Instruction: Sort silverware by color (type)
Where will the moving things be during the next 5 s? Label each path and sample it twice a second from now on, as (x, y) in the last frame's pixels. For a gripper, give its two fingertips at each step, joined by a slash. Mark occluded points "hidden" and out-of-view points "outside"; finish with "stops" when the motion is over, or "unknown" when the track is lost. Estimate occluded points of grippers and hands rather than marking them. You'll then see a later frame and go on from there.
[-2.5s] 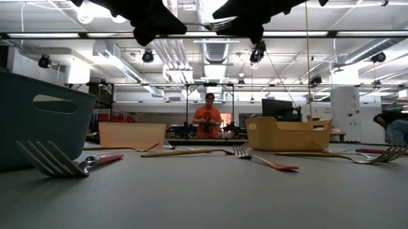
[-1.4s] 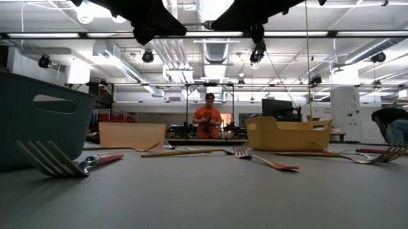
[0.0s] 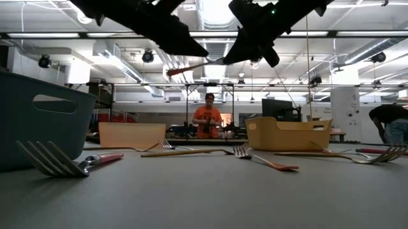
silver fork with orange handle: (200, 66) (201, 66) (201, 67) (201, 67) (201, 68) (201, 69) (198, 70) (186, 70) (163, 77) (139, 93) (136, 108)
robot's left gripper: (204, 51)/(208, 55) (209, 60)/(214, 66) (217, 60)/(220, 65) (216, 62)/(218, 65) (215, 65)/(217, 68) (216, 68)/(216, 68) (216, 65)/(216, 65) (203, 71)/(203, 71) (172, 81)/(172, 81) (146, 101)/(146, 101) (143, 114)/(143, 114)
robot's right gripper: (226, 63)/(226, 63) (225, 62)/(225, 62) (226, 63)/(226, 63) (226, 64)/(226, 64) (226, 63)/(226, 63) (226, 63)/(226, 63) (222, 58)/(226, 62) (221, 51)/(228, 58) (230, 41)/(235, 47) (231, 44)/(237, 49) (235, 52)/(240, 56)

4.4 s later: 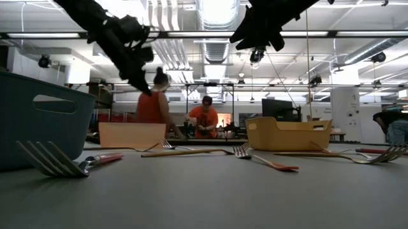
silver fork with orange handle: (140, 90) (136, 105) (131, 115) (129, 121) (128, 125) (131, 126) (131, 126) hidden hidden hidden hidden
robot's left gripper: (150, 96)/(150, 96) (145, 112)/(145, 112) (137, 123)/(137, 123) (138, 129)/(138, 129) (139, 132)/(139, 132) (143, 131)/(143, 131) (143, 131)/(143, 131) (141, 136)/(141, 136) (143, 136)/(143, 137) (143, 136)/(143, 136) (146, 124)/(146, 124)
robot's right gripper: (231, 43)/(236, 49) (234, 50)/(239, 55) (237, 59)/(242, 62) (240, 66)/(245, 69) stops

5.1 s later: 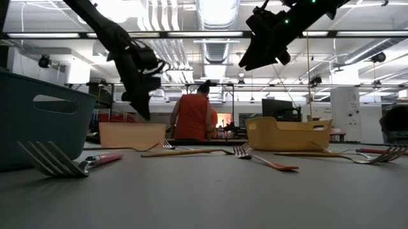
gold fork: (341, 156) (341, 156) (341, 156) (341, 156) (341, 156) (341, 156) (341, 156) (341, 156) (338, 154) (323, 144) (308, 133)
silver fork with orange handle: (363, 154) (363, 154) (363, 154) (363, 154) (363, 154) (363, 154) (363, 154) (363, 154) (361, 154) (352, 152) (342, 150)
robot's left gripper: (149, 118)/(149, 118) (161, 85)/(161, 85) (130, 57)/(130, 57) (110, 57)/(110, 57) (113, 58)/(113, 58) (116, 60)/(116, 60) (119, 57)/(119, 57) (121, 53)/(121, 53) (126, 45)/(126, 45) (130, 47)/(130, 47) (133, 42)/(133, 42)
robot's right gripper: (240, 66)/(245, 70) (245, 75)/(251, 79) (234, 52)/(240, 58) (225, 21)/(230, 31) (215, 32)/(221, 41) (235, 76)/(241, 81) (282, 92)/(285, 95) (280, 96)/(283, 98) (302, 139)/(305, 137) (300, 161)/(303, 159) (276, 143)/(277, 143)

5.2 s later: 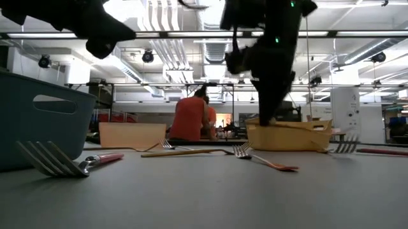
gold fork: (302, 129) (272, 107) (241, 85) (217, 69) (216, 75) (216, 81) (215, 77) (212, 66) (173, 47) (128, 127) (119, 148)
robot's left gripper: (136, 36)/(136, 36) (154, 33)/(154, 33) (171, 36)/(171, 36) (190, 58)/(191, 51) (206, 84)/(210, 81) (211, 95)/(212, 95) (217, 89)/(217, 89) (211, 77)/(211, 77) (183, 22)/(183, 22) (180, 27)/(180, 27) (168, 67)/(168, 67)
robot's right gripper: (264, 125)/(264, 125) (240, 83)/(240, 83) (207, 58)/(207, 57) (209, 72)/(209, 71) (217, 81)/(216, 81) (218, 82)/(217, 82) (219, 84)/(215, 78) (223, 65)/(219, 58) (229, 28)/(229, 24) (245, 14)/(246, 15) (261, 38)/(262, 38)

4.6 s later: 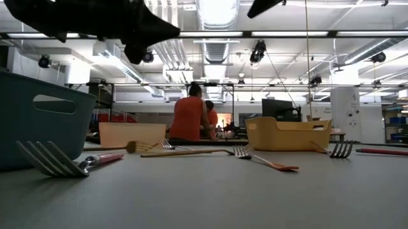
gold fork: (119, 148) (119, 148) (119, 148) (119, 148) (119, 148) (119, 148) (120, 139) (140, 101) (168, 12) (188, 35) (196, 39)
robot's left gripper: (180, 33)/(180, 33) (160, 74)/(160, 74) (134, 96)/(134, 96) (128, 128)/(128, 128) (126, 137)/(122, 139) (122, 151)/(118, 155) (122, 151)/(121, 151) (152, 99)/(152, 99) outside (206, 8)/(206, 8) (201, 20)/(201, 20)
robot's right gripper: (251, 19)/(251, 19) (263, 43)/(264, 43) (260, 51)/(260, 51) (253, 39)/(253, 40) (259, 43)/(259, 43) (258, 41)/(258, 42) (258, 42)/(258, 42) (258, 36)/(257, 37) (240, 2)/(238, 4) outside outside/(221, 8)

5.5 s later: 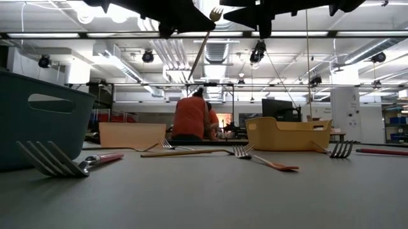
gold fork: (205, 43) (210, 43) (214, 44) (217, 47) (220, 50) (218, 50) (215, 49) (214, 47) (210, 32) (203, 1) hidden
robot's left gripper: (214, 27)/(214, 27) (222, 25)/(222, 25) (222, 24)/(222, 24) (221, 26)/(222, 25) (215, 41)/(220, 39) (211, 50)/(216, 50) (215, 53)/(217, 53) (219, 48)/(219, 48) (216, 33)/(216, 33) outside outside
robot's right gripper: (219, 5)/(223, 18) (217, 4)/(221, 16) (215, 11)/(215, 12) (216, 13)/(216, 13) (218, 27)/(218, 27) (215, 27)/(215, 27) (215, 23)/(215, 24) (214, 24)/(215, 26) (221, 13)/(226, 21) outside outside

